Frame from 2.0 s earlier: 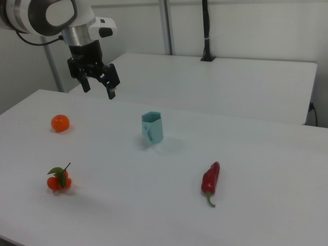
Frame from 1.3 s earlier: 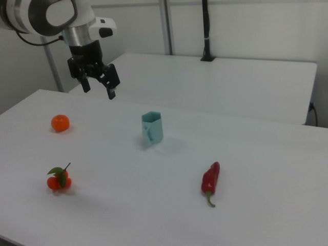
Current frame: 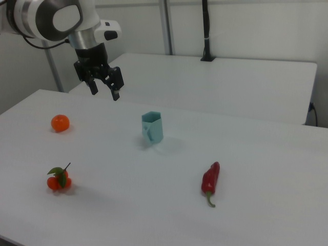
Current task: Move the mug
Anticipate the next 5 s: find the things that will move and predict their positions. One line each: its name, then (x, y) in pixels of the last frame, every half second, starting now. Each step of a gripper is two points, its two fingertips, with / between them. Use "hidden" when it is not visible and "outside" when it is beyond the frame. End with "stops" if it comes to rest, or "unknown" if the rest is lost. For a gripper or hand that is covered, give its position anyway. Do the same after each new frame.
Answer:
light teal hexagonal mug: (152, 128) (152, 128) (152, 128) (152, 128) (152, 128) (152, 128) (152, 128) (152, 128) (152, 127) (152, 125) (145, 128)
gripper: (116, 99)/(96, 94) (130, 104)/(111, 100) (144, 118)/(127, 113) (151, 129)/(135, 124) (154, 137)/(138, 132) (155, 139)/(140, 135) (151, 138)/(138, 135) (150, 136)/(140, 133) (149, 134)/(144, 133) (149, 134)/(144, 132) (149, 125)/(144, 124)

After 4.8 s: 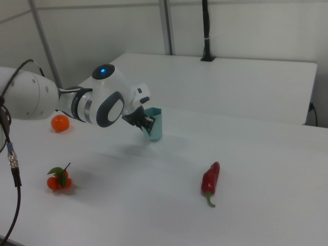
light teal hexagonal mug: (152, 124) (138, 133) (124, 141) (111, 150) (112, 164) (114, 179) (115, 179) stops
gripper: (150, 131)/(145, 130) (144, 120)/(139, 119) (124, 120)/(118, 118) (106, 155)/(100, 154) (109, 177)/(103, 175) (111, 185)/(105, 184) (113, 185)/(107, 184) (119, 195)/(101, 191) (119, 183)/(95, 177) (100, 123)/(74, 117) (91, 100)/(71, 90)

